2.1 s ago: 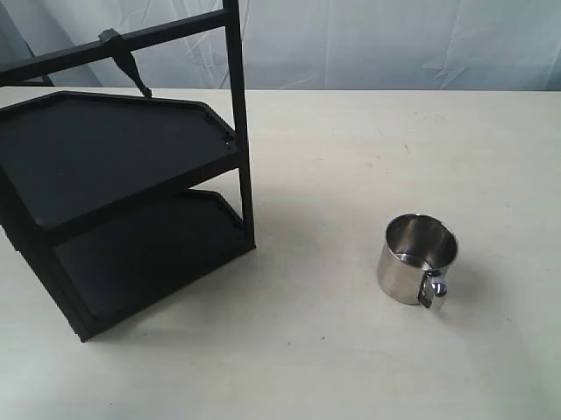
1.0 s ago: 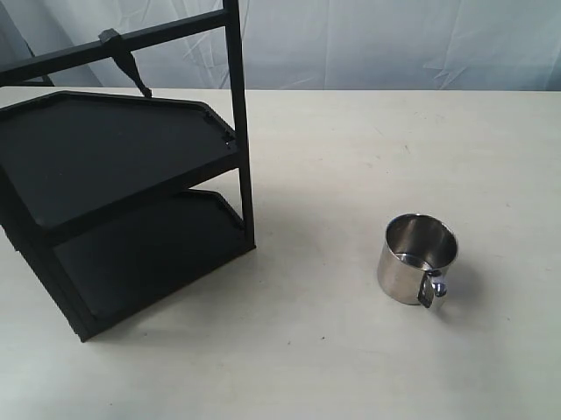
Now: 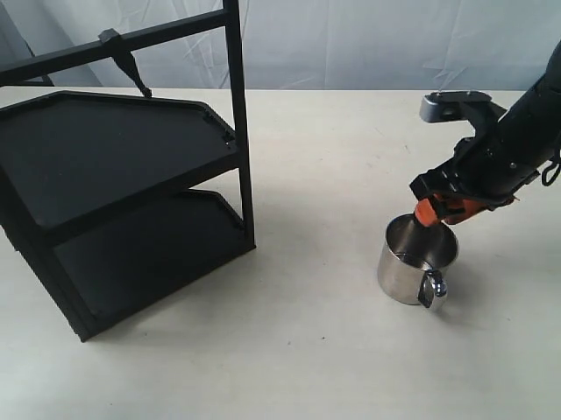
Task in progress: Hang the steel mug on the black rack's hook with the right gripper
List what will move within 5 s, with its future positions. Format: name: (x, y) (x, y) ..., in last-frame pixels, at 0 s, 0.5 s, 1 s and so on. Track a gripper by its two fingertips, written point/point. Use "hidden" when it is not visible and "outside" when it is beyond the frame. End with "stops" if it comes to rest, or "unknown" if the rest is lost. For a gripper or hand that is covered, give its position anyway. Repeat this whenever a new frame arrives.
steel mug: (417, 260) (418, 260) (418, 259) (379, 252) (340, 244) (300, 228) (253, 180) (208, 165) (182, 156) (176, 146) (175, 151)
robot's right gripper: (419, 222)/(452, 215) (421, 221)/(452, 204) (411, 224)/(426, 188) (409, 230)/(410, 225) (381, 220)/(383, 218) (319, 213)/(321, 212) (263, 182)/(265, 184) (261, 183)/(263, 186) (215, 171)/(217, 174) (216, 184)/(218, 188) (213, 183)/(215, 186)

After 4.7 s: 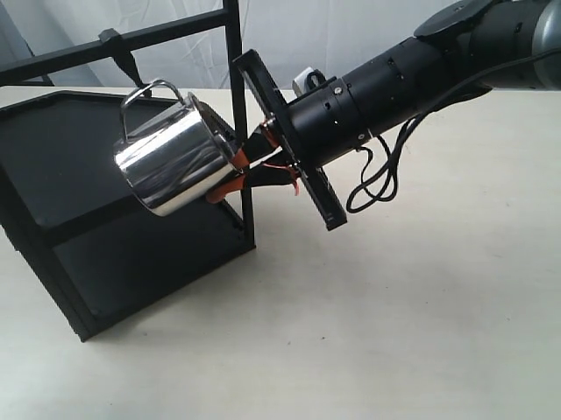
robot's right gripper: (215, 186)/(217, 189) (211, 181)/(213, 184) (197, 162)/(225, 204) (245, 123)/(274, 163) (477, 24)/(478, 24) outside outside outside outside stops

